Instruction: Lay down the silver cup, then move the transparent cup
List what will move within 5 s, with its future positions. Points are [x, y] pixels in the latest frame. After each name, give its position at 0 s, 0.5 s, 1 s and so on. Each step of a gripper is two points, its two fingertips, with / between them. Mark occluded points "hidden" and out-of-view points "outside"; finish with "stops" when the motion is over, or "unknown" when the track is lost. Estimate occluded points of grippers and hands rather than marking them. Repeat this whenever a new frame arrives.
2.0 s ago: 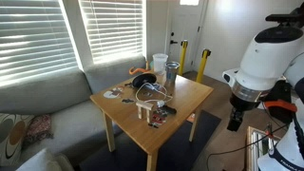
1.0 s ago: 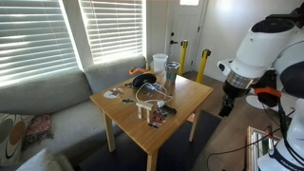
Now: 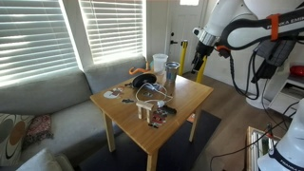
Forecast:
silver cup: [172, 72] [172, 72] [172, 72] [172, 72] [171, 72] [172, 72] [174, 73] [176, 73] [177, 75] [167, 79] [156, 87]
gripper: [194, 63]/[193, 73] [190, 63]/[189, 72] [181, 60]/[180, 70] [173, 64]/[174, 73] [172, 66]/[172, 74] [172, 69]/[172, 74] [173, 71]/[173, 72] [177, 69]/[177, 70] [180, 69]/[180, 69] [170, 73]/[170, 72] [159, 81]/[159, 81]

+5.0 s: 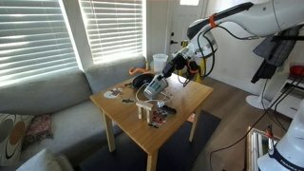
gripper: [159, 81]/[159, 81] [155, 84]/[155, 84] [156, 87]/[156, 85] [164, 85]/[162, 84] [173, 72]/[172, 74] [176, 62]/[174, 68] [172, 57]/[172, 64] [165, 54]/[168, 62] [162, 58]/[165, 64] [163, 62]/[163, 63] [164, 60]/[164, 61]

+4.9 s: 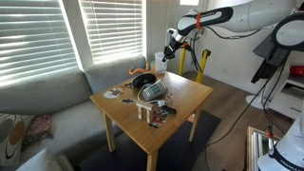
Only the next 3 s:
transparent plastic cup: [161, 63] [165, 61] [174, 64] [181, 71] [182, 73] stops
gripper: [164, 61]/[164, 62] [168, 58]/[168, 59] [177, 62]/[177, 63] [184, 69]/[185, 70] [182, 68]/[184, 71] [180, 51]/[184, 59] [179, 46]/[183, 54]

